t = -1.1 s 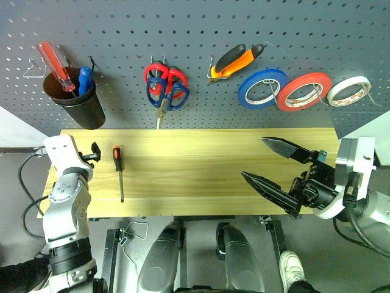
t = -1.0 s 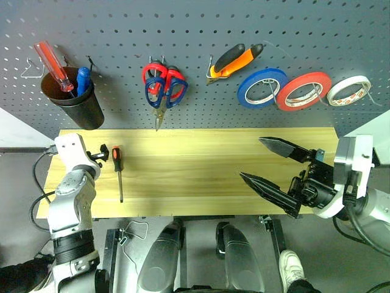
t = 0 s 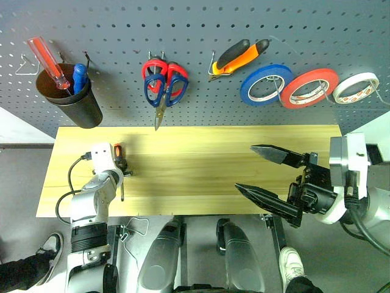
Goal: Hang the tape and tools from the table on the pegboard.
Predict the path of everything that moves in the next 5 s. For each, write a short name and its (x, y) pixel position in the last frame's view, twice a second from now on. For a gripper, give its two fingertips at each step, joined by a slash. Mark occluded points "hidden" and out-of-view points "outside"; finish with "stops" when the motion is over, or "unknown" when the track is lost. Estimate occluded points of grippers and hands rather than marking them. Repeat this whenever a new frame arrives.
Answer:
orange and black screwdriver: (119, 166) (129, 166) (146, 172) (159, 162) (144, 108) (123, 54) (106, 46) (90, 55) (84, 65) (75, 88) (69, 115)
left gripper: (100, 162)/(124, 161) (120, 163)/(132, 162) (141, 167)/(151, 167) (156, 158)/(165, 160) (138, 107)/(151, 110) (114, 56)/(130, 60) (97, 47)/(114, 50) (82, 55)/(99, 58) (76, 66)/(92, 68) (62, 81)/(84, 83) (63, 66)/(111, 74)
right gripper: (250, 147)/(235, 184) (251, 146)/(235, 182) (254, 136)/(235, 171) (255, 124)/(235, 161) (258, 108)/(239, 151) (259, 88)/(239, 138) (254, 76)/(235, 129) (252, 80)/(235, 131) (257, 81)/(241, 131) (261, 85)/(246, 132) (260, 93)/(245, 138)

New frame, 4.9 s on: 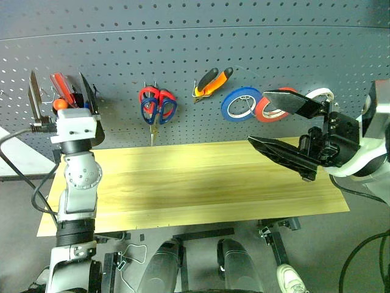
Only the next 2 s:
orange and black screwdriver: (68, 115) (73, 115) (85, 118) (96, 121) (106, 124)
left gripper: (32, 71)/(80, 73) (185, 45)/(236, 82) (197, 100)/(222, 140) (176, 135)/(198, 162) (155, 169)/(174, 183)
right gripper: (262, 93)/(247, 138) (252, 96)/(233, 139) (253, 119)/(233, 154) (258, 146)/(237, 173) (263, 173)/(240, 191)

